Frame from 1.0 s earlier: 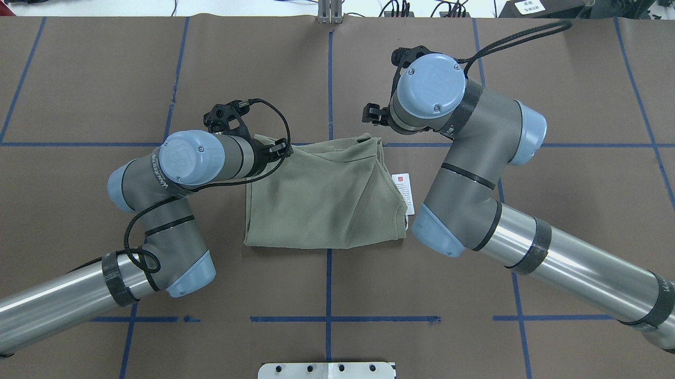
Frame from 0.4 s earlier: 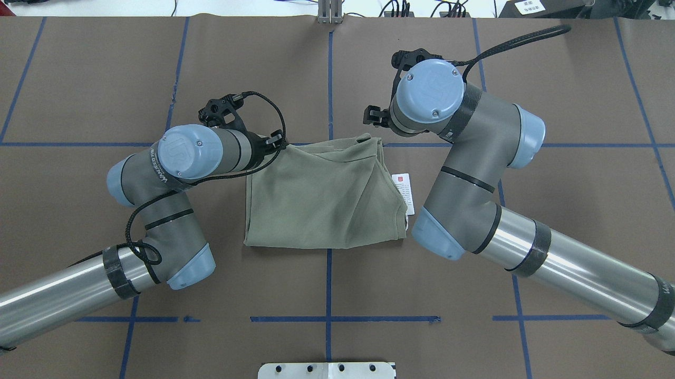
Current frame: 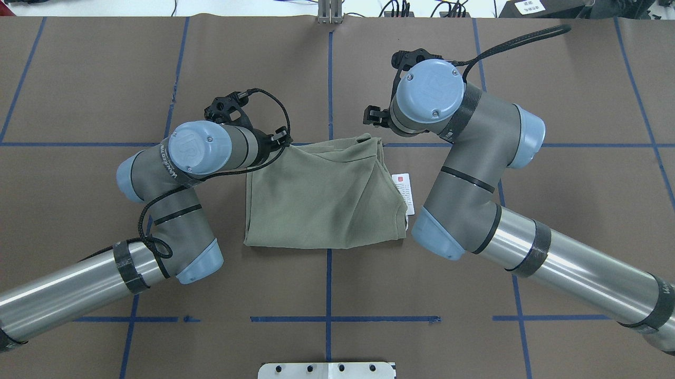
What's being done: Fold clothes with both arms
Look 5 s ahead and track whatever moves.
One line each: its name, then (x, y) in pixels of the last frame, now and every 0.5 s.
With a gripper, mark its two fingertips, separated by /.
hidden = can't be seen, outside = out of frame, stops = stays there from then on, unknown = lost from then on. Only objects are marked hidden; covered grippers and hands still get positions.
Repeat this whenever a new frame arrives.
olive green garment with tag: (324, 194) (324, 194) (317, 188) (306, 179) stops
robot's left gripper: (267, 153)/(287, 142) (272, 152)/(280, 148) (268, 140)/(268, 139) (255, 125)/(255, 125) (241, 121)/(249, 120) (149, 96)/(186, 106) outside/(21, 83) outside outside outside outside
robot's right gripper: (378, 123)/(419, 128) (378, 123)/(419, 128) (378, 123)/(418, 128) (379, 123)/(419, 129) (379, 122)/(420, 126) (429, 96)/(472, 94) (586, 93)/(628, 80) outside outside stops

